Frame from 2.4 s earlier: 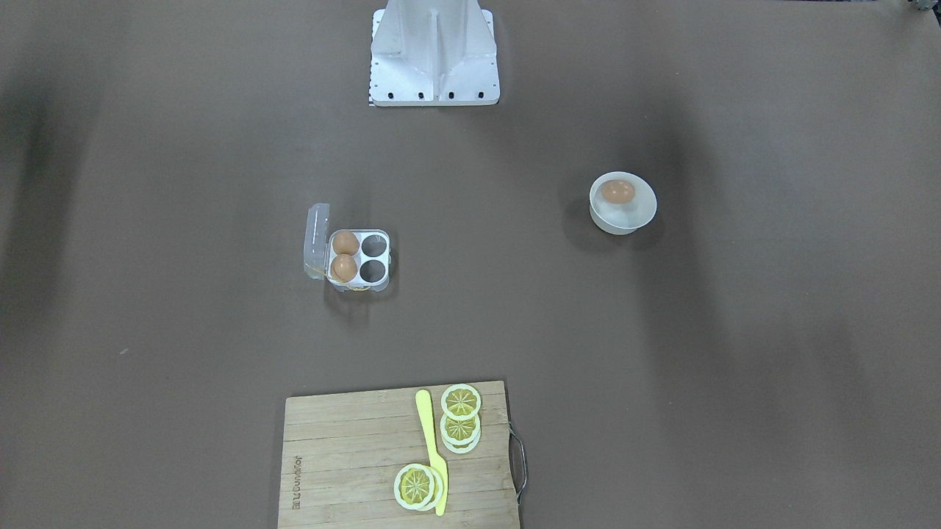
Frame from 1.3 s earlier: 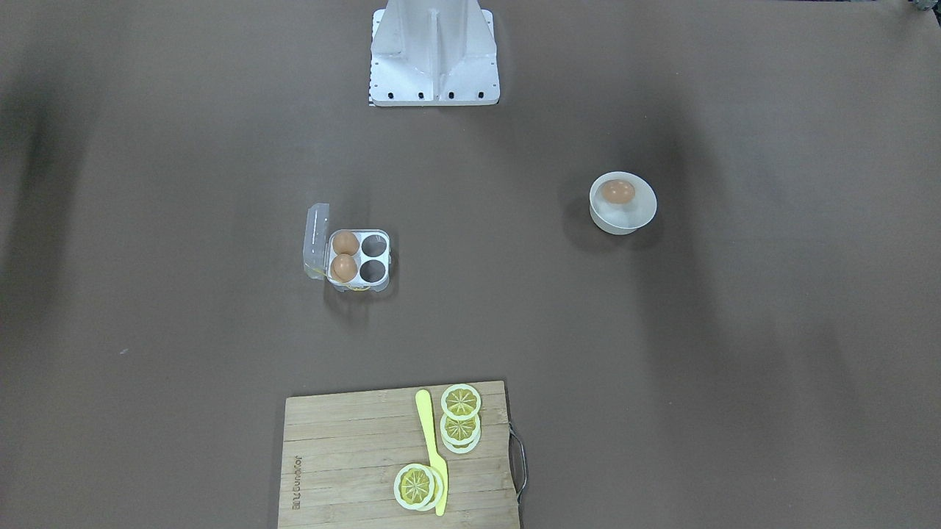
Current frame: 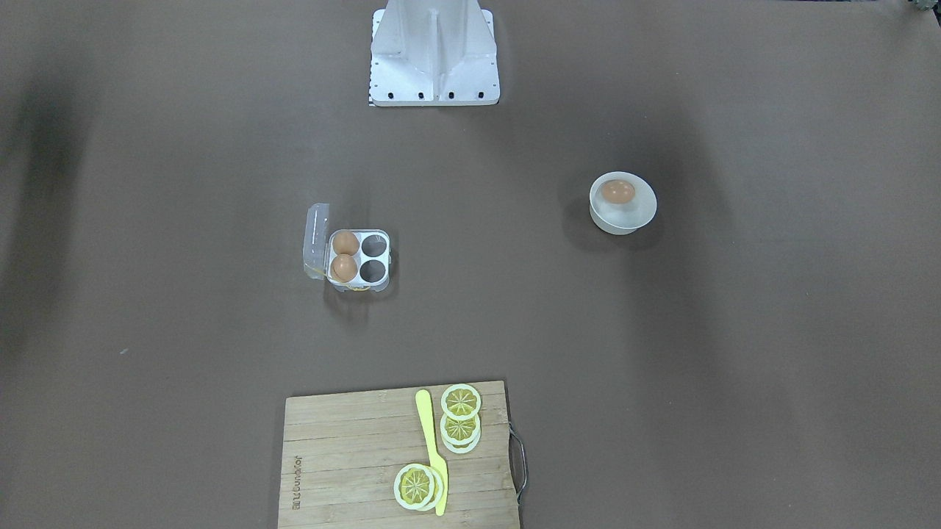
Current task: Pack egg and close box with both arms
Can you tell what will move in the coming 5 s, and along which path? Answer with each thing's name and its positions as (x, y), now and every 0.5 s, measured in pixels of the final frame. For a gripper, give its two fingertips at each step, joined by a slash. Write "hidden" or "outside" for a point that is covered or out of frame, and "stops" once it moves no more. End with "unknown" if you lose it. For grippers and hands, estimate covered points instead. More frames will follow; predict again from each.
robot's left gripper: outside (900, 235)/(846, 202) (778, 235)/(733, 195) (687, 234)/(652, 193) (650, 223)/(625, 188) (638, 217)/(616, 185) (632, 215)/(612, 183) (631, 215)/(612, 185) (631, 216)/(612, 186) stops
robot's right gripper: outside outside outside (86, 237)/(17, 263) (150, 241)/(86, 265) (159, 240)/(95, 264) (163, 241)/(100, 265) (168, 241)/(105, 264) stops

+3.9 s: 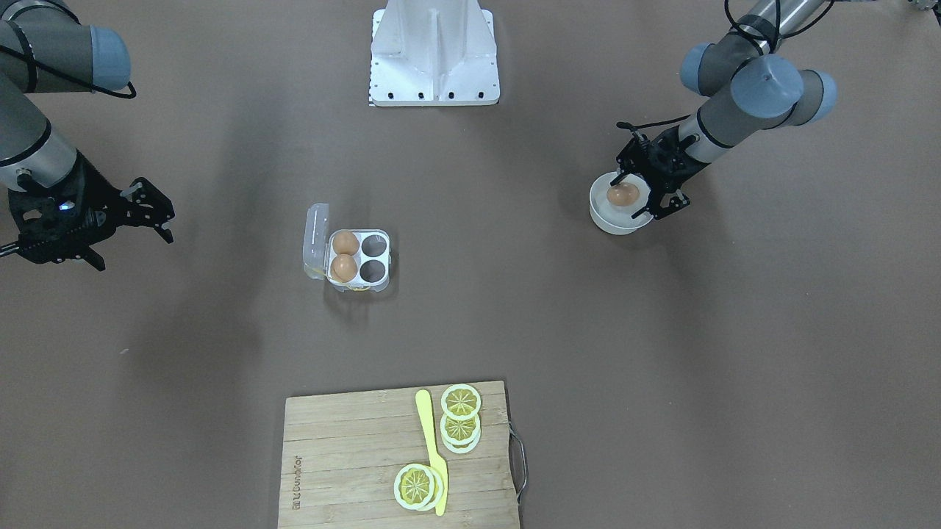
brown egg: (623, 194) (625, 196) (627, 197) (625, 197) (607, 192) (590, 187) (555, 190) (492, 207) (431, 222) (389, 227) (367, 231)
robot's left gripper: (632, 216)/(612, 186) (627, 216)/(609, 190) (624, 213)/(611, 193) (626, 213)/(613, 194) (624, 210)/(611, 191) (609, 196)/(598, 175) (554, 204)/(541, 182) (487, 233)/(472, 210) (425, 240)/(410, 217) (371, 241)/(355, 220) (365, 245)/(350, 222)
robot's right gripper: (169, 241)/(106, 265) (170, 241)/(107, 265) (170, 241)/(108, 265) (170, 241)/(108, 265) (170, 241)/(108, 265) (172, 243)/(110, 266) (174, 244)/(111, 268) (177, 248)/(115, 271) (199, 260)/(137, 278) (205, 261)/(142, 279) (206, 261)/(144, 279)

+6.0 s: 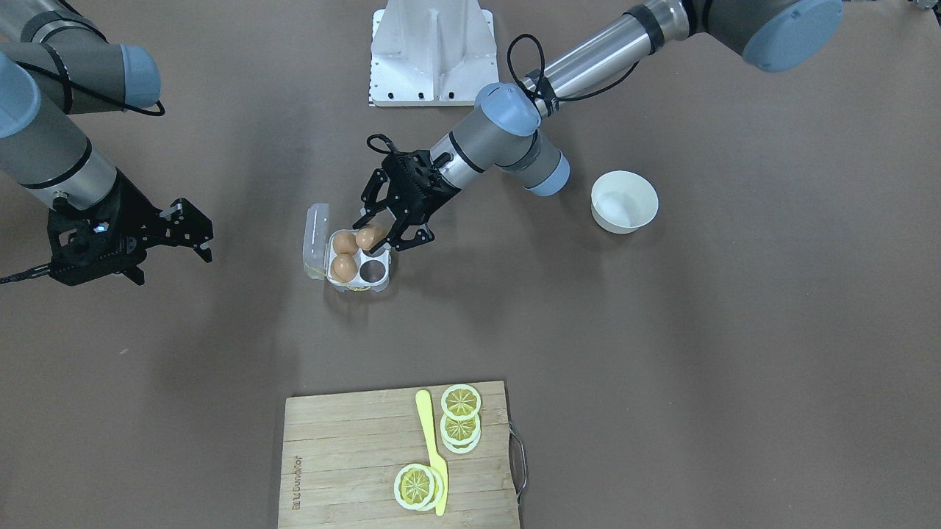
robot's left gripper: (369, 252)/(355, 231) (368, 253)/(353, 232) (370, 256)/(350, 229) (373, 257)/(347, 221) (373, 257)/(347, 225) (374, 239)/(357, 223) (409, 224)/(386, 210) (593, 229)/(537, 208) (809, 244)/(753, 221) (903, 250)/(846, 226) (906, 247)/(850, 223)
robot's right gripper: (207, 261)/(145, 280) (207, 261)/(145, 280) (207, 260)/(145, 279) (207, 260)/(145, 279) (208, 260)/(145, 279) (209, 259)/(147, 277) (217, 255)/(155, 272) (235, 245)/(176, 255) (279, 233)/(227, 235) (313, 226)/(293, 228) (341, 218)/(341, 218)

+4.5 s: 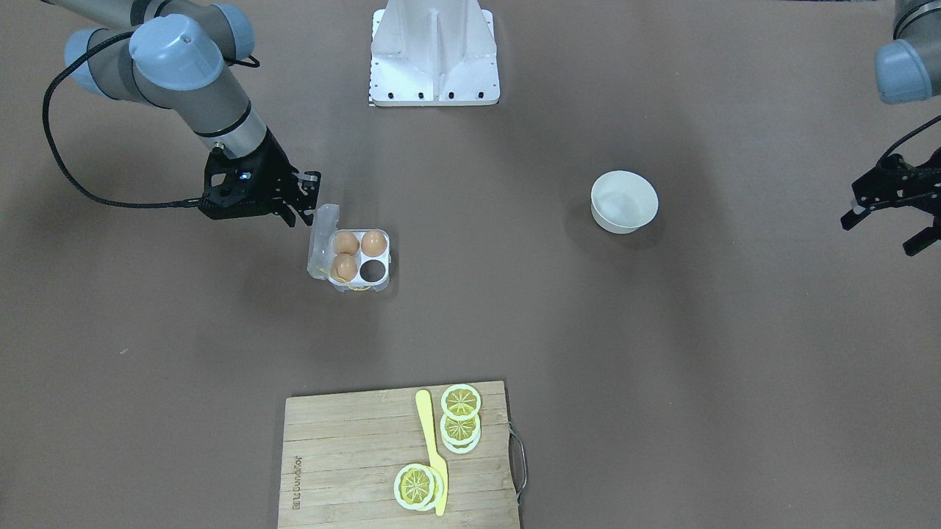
robot's left gripper: (902, 250)/(845, 226) (906, 247)/(850, 223) (923, 237)/(869, 216) outside/(923, 200) outside outside outside outside outside outside outside
robot's right gripper: (313, 226)/(293, 228) (340, 218)/(340, 218) (343, 222)/(343, 222) (294, 244)/(293, 244) (207, 262)/(178, 262) (44, 269)/outside outside outside outside outside outside

